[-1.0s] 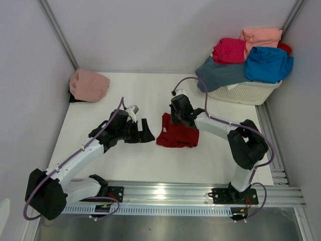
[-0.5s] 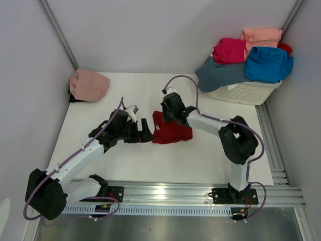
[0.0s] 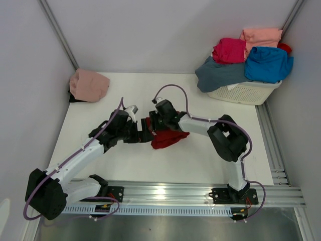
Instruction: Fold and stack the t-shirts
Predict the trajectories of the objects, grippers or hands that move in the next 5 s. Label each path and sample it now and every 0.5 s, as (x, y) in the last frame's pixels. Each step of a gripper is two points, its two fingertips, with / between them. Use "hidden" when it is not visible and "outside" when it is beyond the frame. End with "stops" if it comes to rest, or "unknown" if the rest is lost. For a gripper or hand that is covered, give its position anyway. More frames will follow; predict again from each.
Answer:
dark red t-shirt: (167, 131) (166, 131) (165, 131) (161, 131) (160, 132) (160, 132) (160, 132) (160, 132) stops
robot's left gripper: (139, 139)/(153, 138) (139, 139)/(153, 139) (141, 139)/(154, 138) (140, 140)/(153, 139) (140, 141)/(153, 140) (139, 141)/(153, 140) (139, 141)/(153, 140) (139, 141)/(153, 140) (138, 141)/(152, 137) (143, 147)/(153, 138) (149, 139)/(158, 131)
robot's right gripper: (151, 128)/(157, 126) (159, 114)/(165, 112) (169, 126)/(171, 129) (165, 128)/(168, 129) (155, 121)/(158, 121) (153, 138)/(155, 139) (150, 118)/(152, 117) (154, 123)/(157, 123) (159, 109)/(163, 107) (174, 122)/(179, 120) (179, 121)/(184, 119)

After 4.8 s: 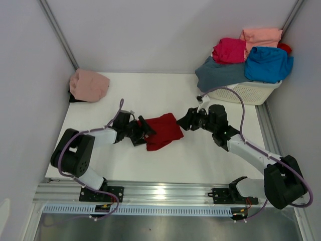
dark red t-shirt: (161, 132) (164, 131) (170, 128) (172, 128) (161, 115) (134, 91) (108, 79) (83, 81) (87, 86) (85, 86) (84, 87)
robot's left gripper: (147, 142)/(156, 133) (151, 137)/(159, 130) (158, 134)/(168, 130) (165, 134)/(167, 133) (159, 117)/(160, 116) (136, 87)/(137, 86) (104, 74)/(105, 73) (83, 79)/(84, 78) (89, 90)/(90, 89) (84, 90)/(85, 85) (71, 76)/(79, 63)
robot's right gripper: (177, 122)/(182, 120) (179, 121)/(186, 119) (180, 121)/(187, 120) (188, 122)/(196, 124) (193, 119)/(200, 120) (191, 121)/(198, 122) (185, 128)/(193, 129) (182, 138)/(189, 138) (179, 137)/(187, 137) (173, 137)/(182, 136) (169, 132)/(180, 130)

